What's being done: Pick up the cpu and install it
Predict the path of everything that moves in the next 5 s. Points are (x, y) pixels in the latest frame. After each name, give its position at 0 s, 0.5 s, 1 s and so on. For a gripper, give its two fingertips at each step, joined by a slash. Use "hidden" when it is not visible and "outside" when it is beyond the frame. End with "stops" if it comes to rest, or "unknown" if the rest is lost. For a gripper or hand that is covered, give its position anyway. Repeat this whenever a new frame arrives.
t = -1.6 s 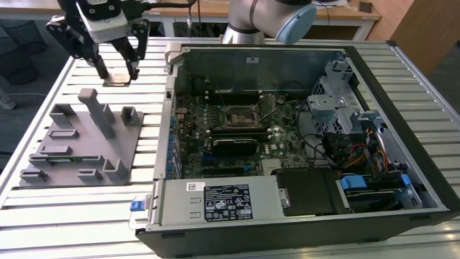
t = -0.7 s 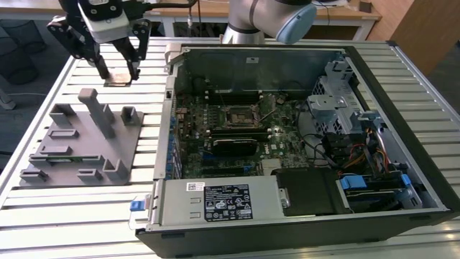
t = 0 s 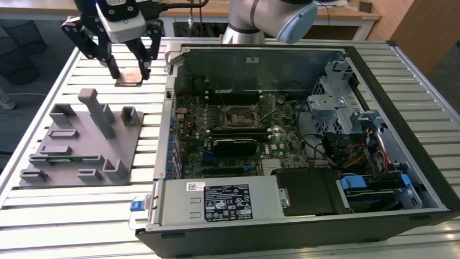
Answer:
silver square CPU: (130, 78) (137, 77) (145, 76) (153, 76) (163, 76) (175, 76) (188, 76) (198, 76) (207, 76) (211, 76) (214, 76)
gripper: (147, 91)/(122, 91) (154, 90)/(130, 90) (160, 90)/(136, 90) (167, 90)/(142, 90) (178, 89)/(154, 89) (190, 89)/(166, 89) (202, 88)/(178, 89) (212, 88)/(188, 88) (219, 88)/(196, 88) (224, 88)/(201, 88) (225, 88)/(202, 88)

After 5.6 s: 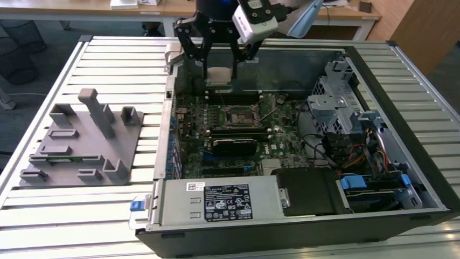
silver square CPU: (219, 76) (230, 75) (238, 73) (247, 71) (249, 71) stops
gripper: (231, 87)/(208, 87) (241, 86)/(218, 86) (247, 82)/(225, 82) (256, 81)/(235, 81) (260, 81)/(238, 81) stops

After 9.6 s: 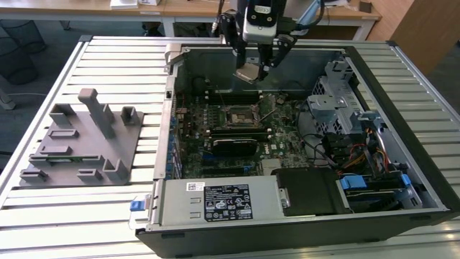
gripper: (259, 87)/(241, 78) (259, 87)/(241, 77) (258, 87)/(242, 77) (258, 88)/(242, 77) (257, 88)/(242, 77) (257, 89)/(243, 77) (256, 90)/(243, 78) (256, 90)/(243, 78) (255, 92)/(243, 79) (254, 94)/(244, 80) (253, 96)/(245, 82)

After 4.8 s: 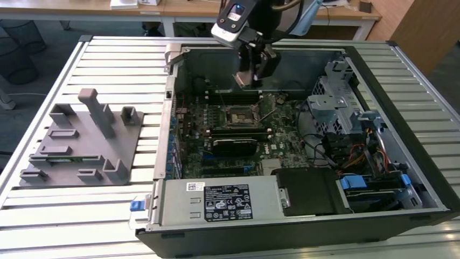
silver square CPU: (247, 78) (247, 78) (247, 79) (247, 80) (247, 81) (247, 83) (246, 86) (245, 88) (245, 89) stops
gripper: (254, 95)/(244, 81) (253, 96)/(245, 82) (252, 97)/(245, 83) (252, 97)/(245, 83) (251, 99)/(246, 85) (250, 101)/(245, 87) (250, 103)/(245, 89) (249, 105)/(245, 92) stops

